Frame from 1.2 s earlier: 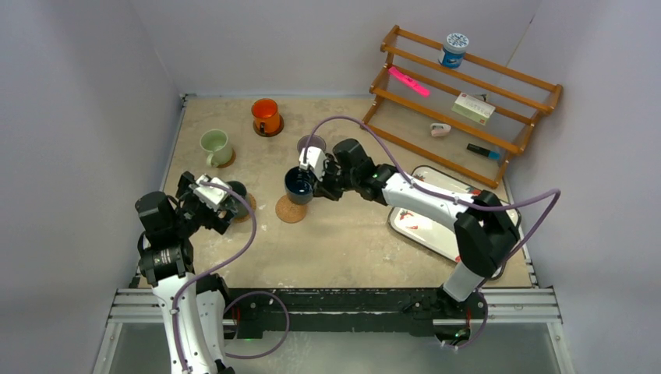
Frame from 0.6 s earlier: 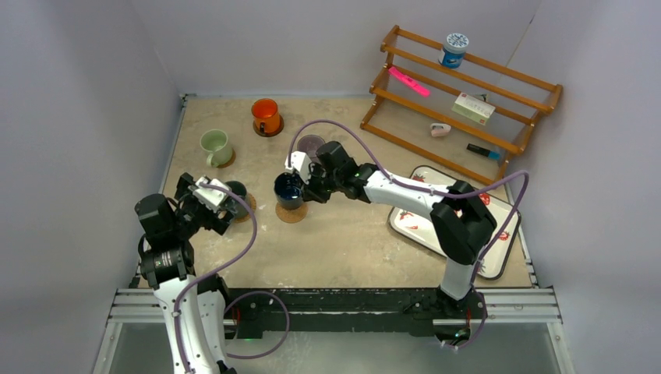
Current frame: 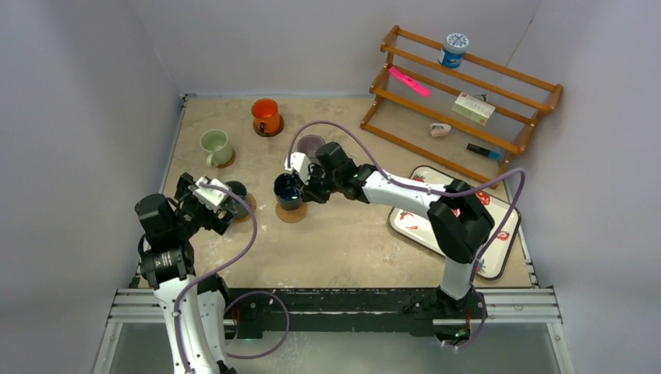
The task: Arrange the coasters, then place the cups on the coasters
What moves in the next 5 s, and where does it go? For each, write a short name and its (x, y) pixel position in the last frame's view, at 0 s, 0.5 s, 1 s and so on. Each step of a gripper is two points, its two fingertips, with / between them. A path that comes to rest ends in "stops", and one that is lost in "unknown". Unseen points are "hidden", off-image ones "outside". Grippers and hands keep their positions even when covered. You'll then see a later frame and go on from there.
robot's right gripper: (304, 196)/(305, 193) (306, 200)/(307, 197) (306, 201)/(307, 198) (305, 204)/(306, 200) (305, 204)/(306, 200) (303, 205)/(304, 201) (304, 205)/(305, 201) (304, 205)/(305, 200) (301, 213)/(307, 189) (315, 213)/(320, 184) (366, 206)/(386, 177)

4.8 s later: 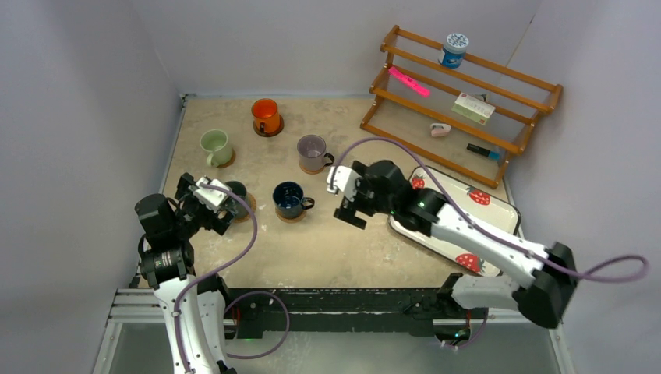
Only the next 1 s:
robot's right gripper: (345, 212)/(356, 180) (416, 184)/(452, 169) (448, 173)/(485, 172)

